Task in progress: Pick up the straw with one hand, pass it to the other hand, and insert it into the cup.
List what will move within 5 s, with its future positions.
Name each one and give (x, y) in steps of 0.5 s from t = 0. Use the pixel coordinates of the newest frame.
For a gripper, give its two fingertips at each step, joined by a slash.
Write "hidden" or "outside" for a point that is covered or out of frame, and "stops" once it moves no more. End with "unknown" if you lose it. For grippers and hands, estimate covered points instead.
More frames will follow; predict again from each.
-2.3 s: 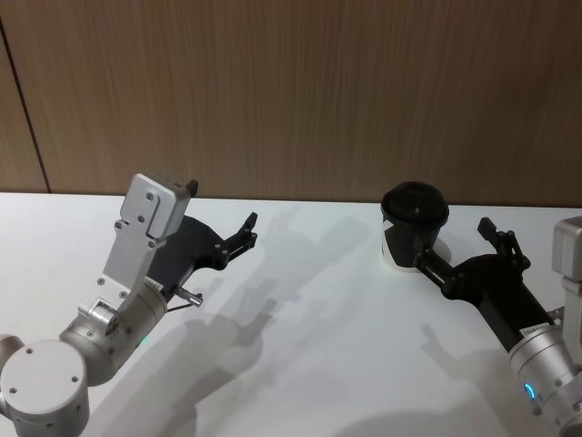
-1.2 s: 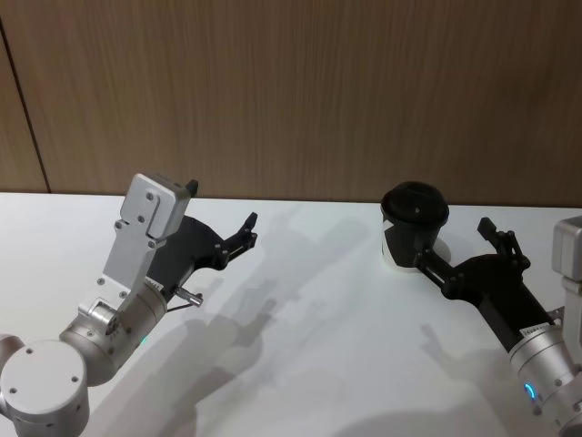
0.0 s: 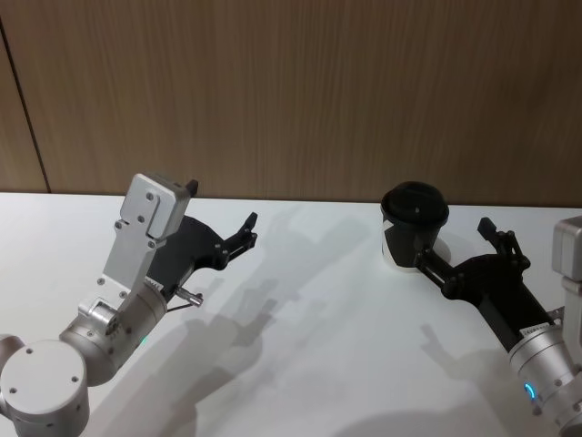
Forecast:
robot's left gripper: (195, 183)/(252, 216) (195, 183)/(252, 216) (195, 183)/(252, 216) (195, 183)/(252, 216) (196, 183)/(253, 216) (190, 189)/(248, 220) (171, 195)/(232, 222) (149, 215)/(212, 237) (129, 241)/(194, 256) (115, 265)/(181, 275) (108, 287)/(173, 292)

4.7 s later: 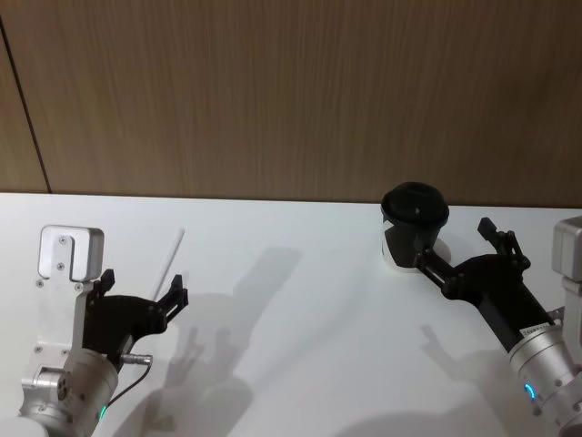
robot's left gripper: (110, 272)/(176, 279) (108, 296)/(173, 299) (109, 304)/(173, 306) (108, 303)/(171, 309) (108, 305)/(170, 311) (111, 303)/(172, 306) (112, 304)/(172, 307) (111, 305)/(171, 309) (114, 309)/(174, 311) (117, 311)/(177, 313) (117, 314)/(177, 314)

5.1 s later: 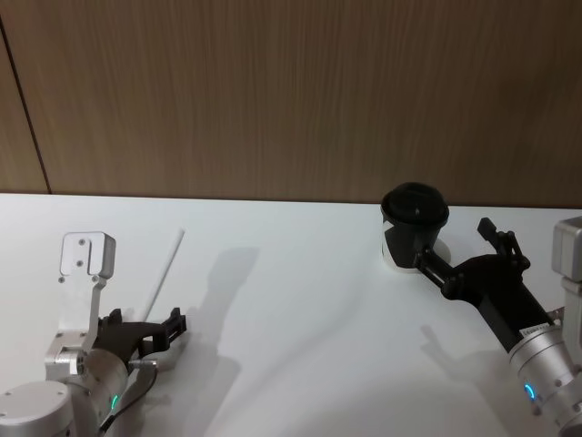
robot's left gripper: (117, 314)/(175, 314) (122, 315)/(168, 315) (125, 316)/(166, 316) (129, 317)/(164, 316) (132, 317)/(161, 316) (135, 317)/(157, 317) (137, 317)/(154, 317) (143, 318)/(149, 318) stops

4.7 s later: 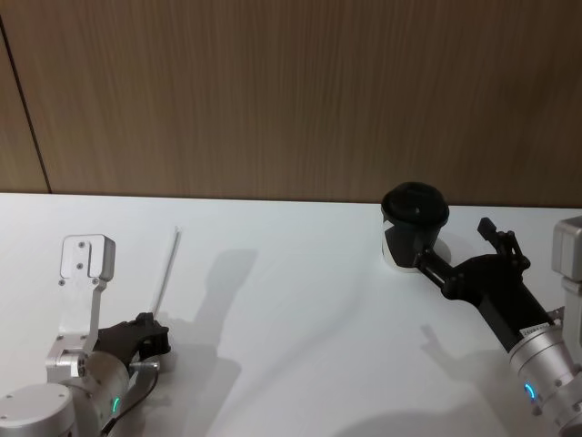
white straw: (160, 283) (161, 282) (172, 259) (203, 234) (234, 210) (257, 203) (281, 196) (305, 188) (310, 186) (316, 183) (321, 180)
robot's left gripper: (144, 318)/(146, 318) (145, 317)/(147, 317) (154, 296)/(155, 297) (172, 268)/(174, 269) (198, 251)/(200, 252) (224, 244)/(226, 245) (239, 238)/(241, 240) (251, 230)/(253, 232) (259, 225)/(260, 226) stops

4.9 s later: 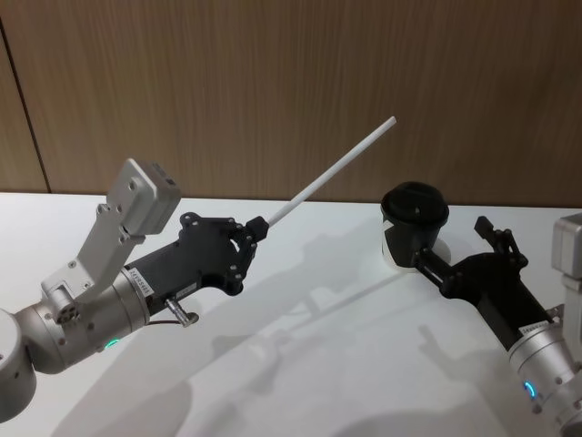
robot's right gripper: (418, 236)/(480, 221) (406, 231)/(464, 215) (394, 232)/(446, 217) (378, 229)/(425, 226) (363, 210)/(406, 219) (357, 192)/(398, 205) (347, 177)/(389, 188) (338, 169)/(378, 182) (328, 167)/(368, 182) (323, 162)/(364, 176) (316, 156)/(357, 170)

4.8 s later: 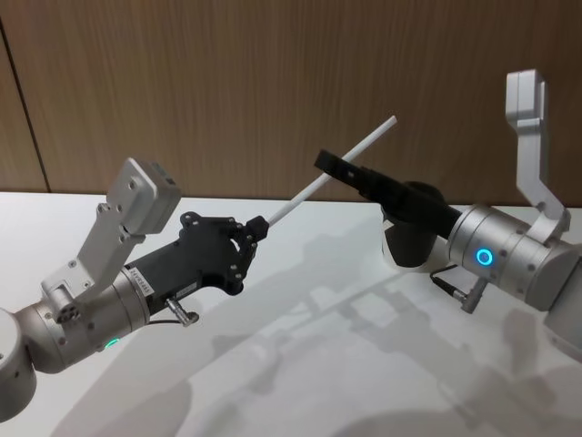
white straw: (321, 180) (321, 180) (321, 180) (324, 182) (330, 183) (332, 184) (336, 185) (343, 176) (361, 154) (394, 117) (430, 76)
robot's left gripper: (262, 222)/(264, 224) (262, 222)/(264, 224) (262, 222)/(264, 224) (262, 222)/(264, 224) (262, 222)/(264, 224) (262, 222)/(264, 224) (259, 213)/(274, 230) (250, 201)/(286, 241) (245, 197)/(290, 247) stops
robot's right gripper: (319, 159)/(360, 173) (312, 155)/(353, 169) (314, 155)/(344, 165) (325, 159)/(335, 163) (330, 161)/(334, 162) (332, 162)/(333, 162) (332, 163)/(334, 163) (338, 152)/(340, 152) (356, 127)/(358, 126) (388, 87)/(390, 86) (425, 44)/(427, 42)

